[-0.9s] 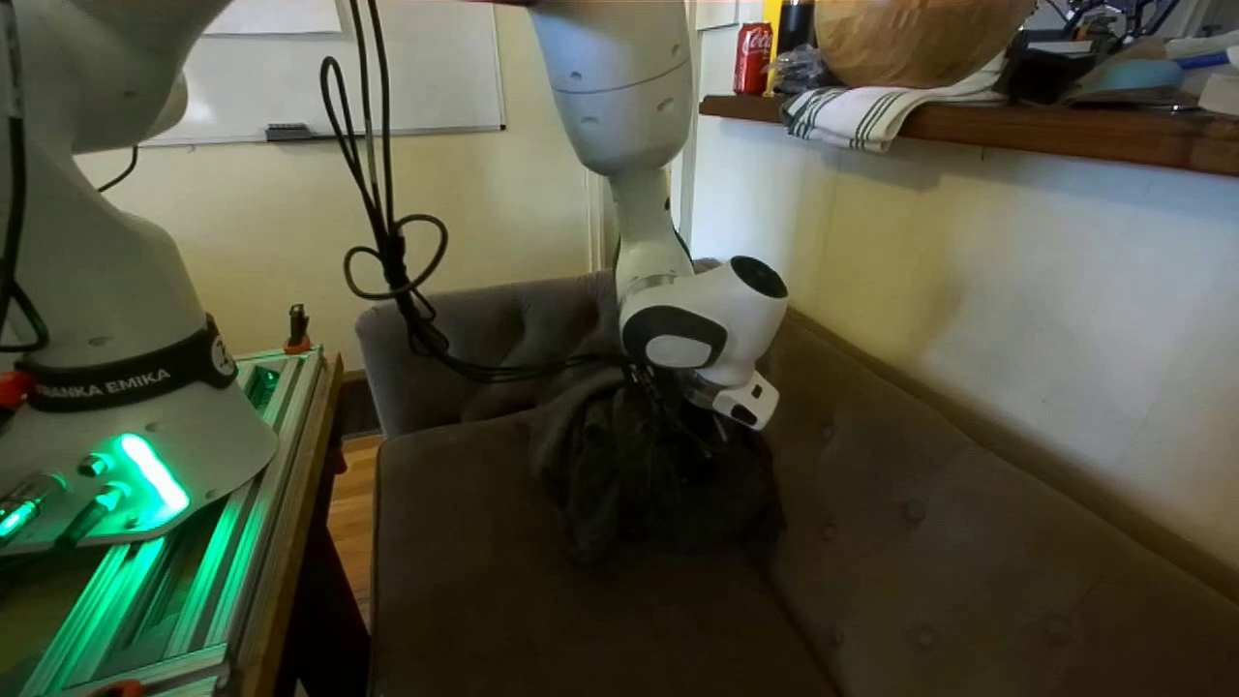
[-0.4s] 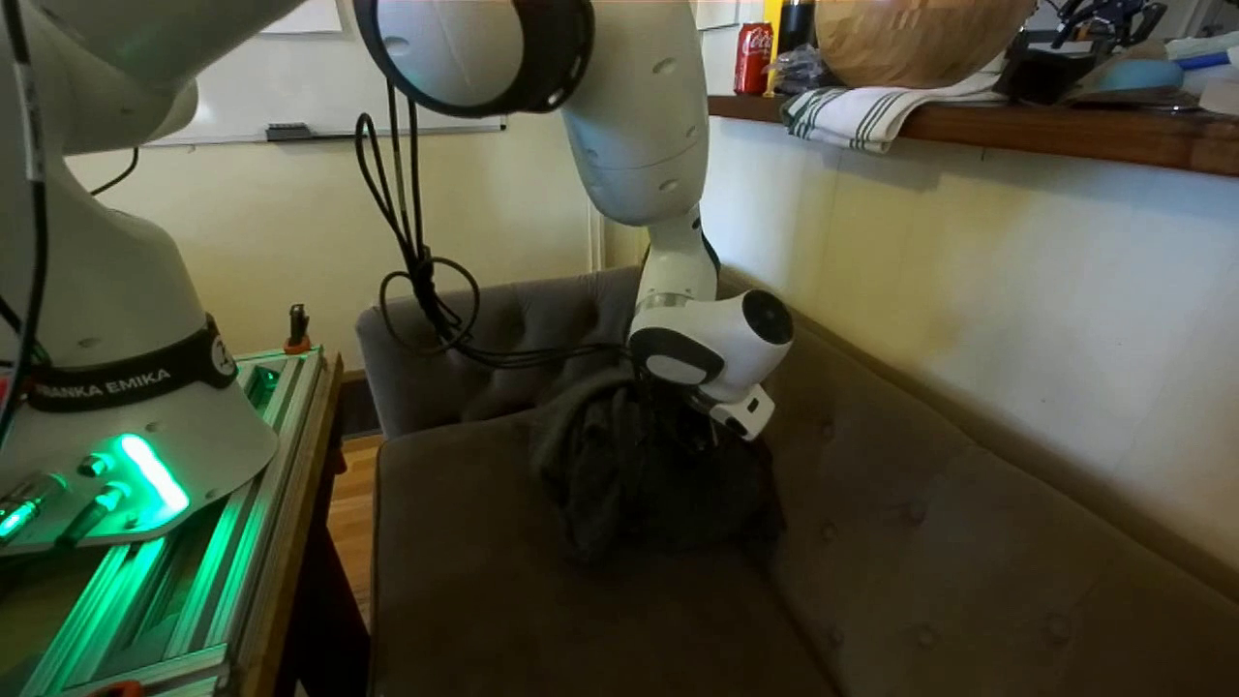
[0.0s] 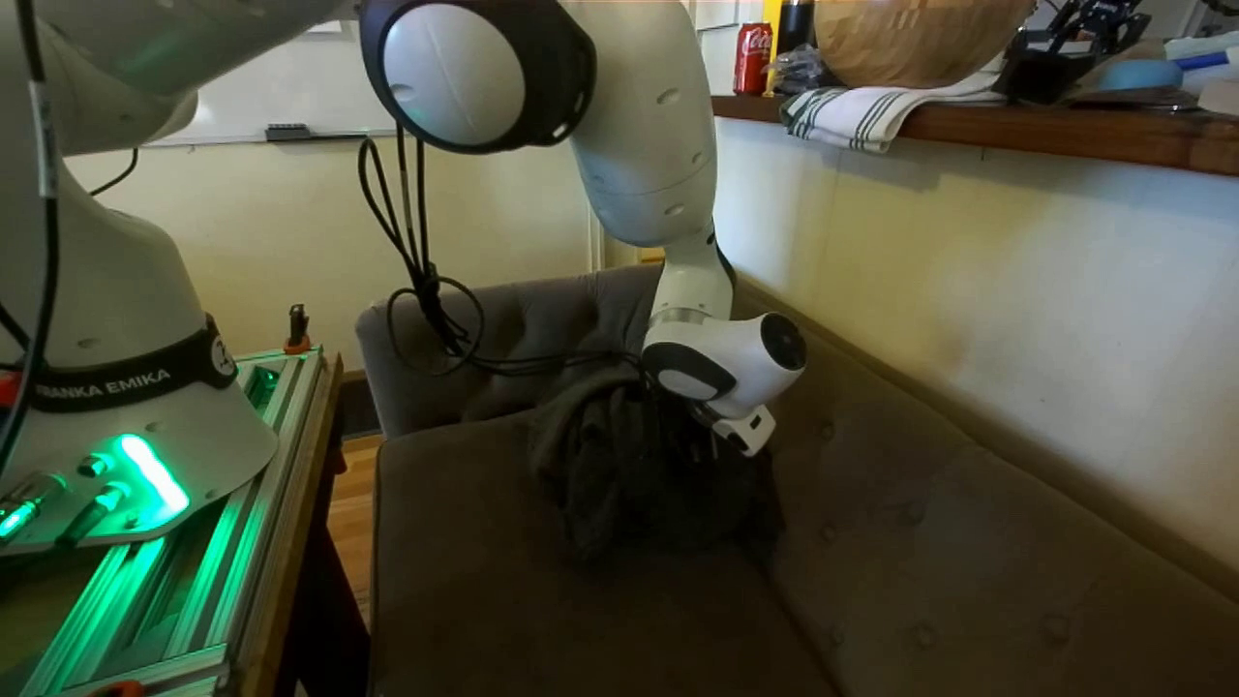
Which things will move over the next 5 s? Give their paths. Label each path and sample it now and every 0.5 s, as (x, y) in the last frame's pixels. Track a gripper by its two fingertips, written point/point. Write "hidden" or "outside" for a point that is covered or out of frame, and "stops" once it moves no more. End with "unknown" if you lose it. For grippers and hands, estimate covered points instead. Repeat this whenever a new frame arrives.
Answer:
dark grey sweater: (654, 470) (653, 463) (654, 463) (667, 472) (681, 470) (655, 443) (634, 436) (623, 452) (622, 469) (623, 480) (623, 483)
gripper: (666, 462)/(661, 423) (677, 417)/(675, 404) (685, 390)/(684, 387) (716, 397)/(716, 393) (749, 355)/(748, 350) (669, 276)/(668, 272) (584, 257)/(583, 254) (547, 287)/(546, 284) (560, 342)/(558, 340) (575, 359)/(569, 350) (629, 384)/(619, 354)

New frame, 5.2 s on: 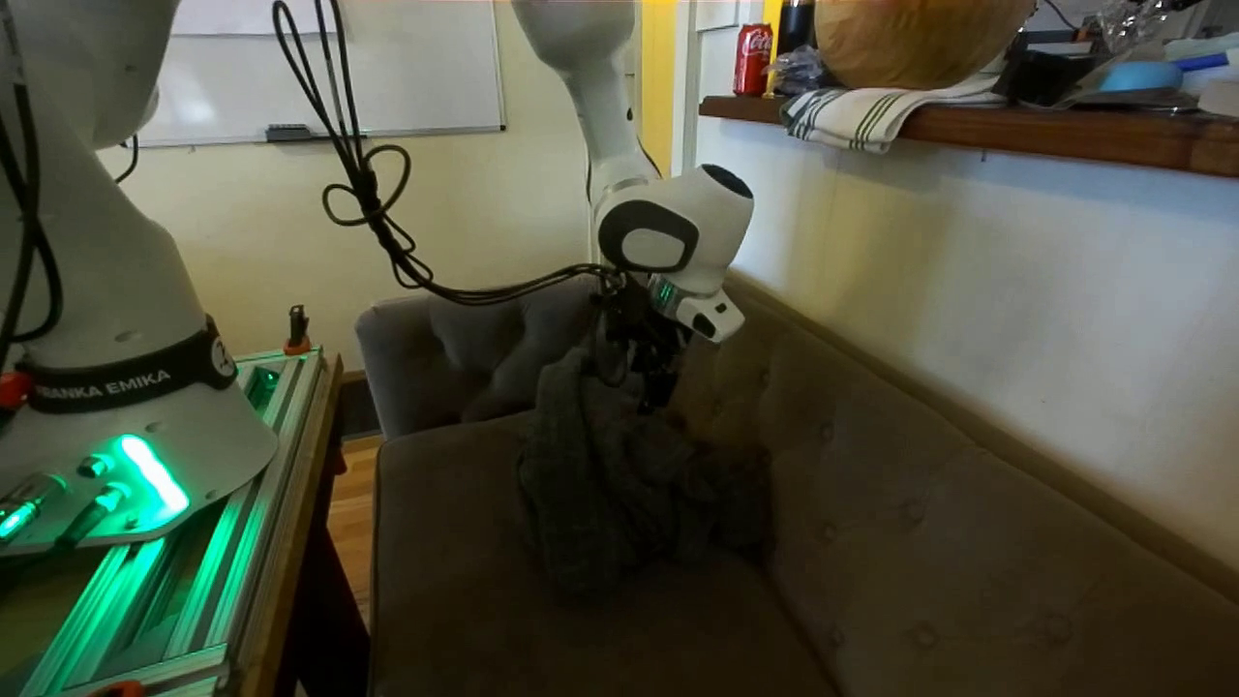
dark grey sweater: (623, 484) (623, 484) (623, 484) (629, 482) (636, 479) (642, 476) (647, 447) (614, 431) (591, 425) (594, 434) (599, 450)
gripper: (644, 412)/(637, 373) (626, 476)/(637, 428) (630, 472)/(644, 424) (614, 478)/(630, 432) (633, 476)/(644, 445) (675, 433)/(677, 425) (693, 349)/(693, 343) (600, 328)/(600, 322) (549, 330)/(548, 324) (563, 359)/(561, 354) (583, 419)/(581, 415)

